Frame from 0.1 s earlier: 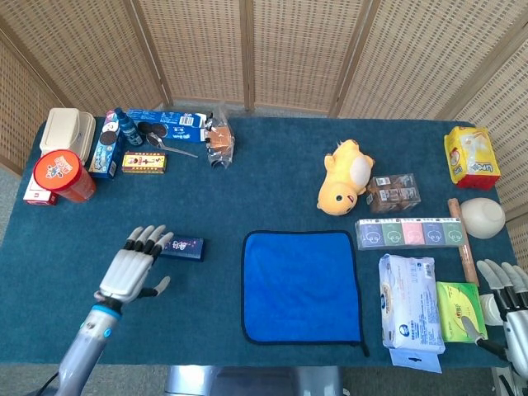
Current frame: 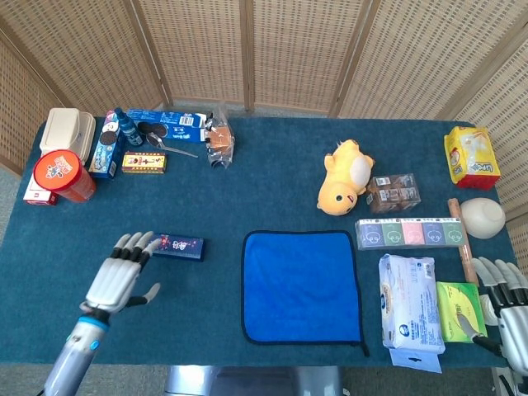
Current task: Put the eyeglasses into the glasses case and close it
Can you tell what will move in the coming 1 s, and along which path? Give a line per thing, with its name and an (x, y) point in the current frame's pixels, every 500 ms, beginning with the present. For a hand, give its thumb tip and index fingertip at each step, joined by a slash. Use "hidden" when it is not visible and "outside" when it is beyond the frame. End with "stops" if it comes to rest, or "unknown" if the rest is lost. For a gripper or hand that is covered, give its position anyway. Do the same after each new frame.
left robot hand: (158, 285)/(160, 240) (101, 320)/(90, 271) (57, 332)/(35, 283)
right robot hand: (460, 315)/(474, 259) (440, 303)/(446, 248) (426, 297)/(427, 245)

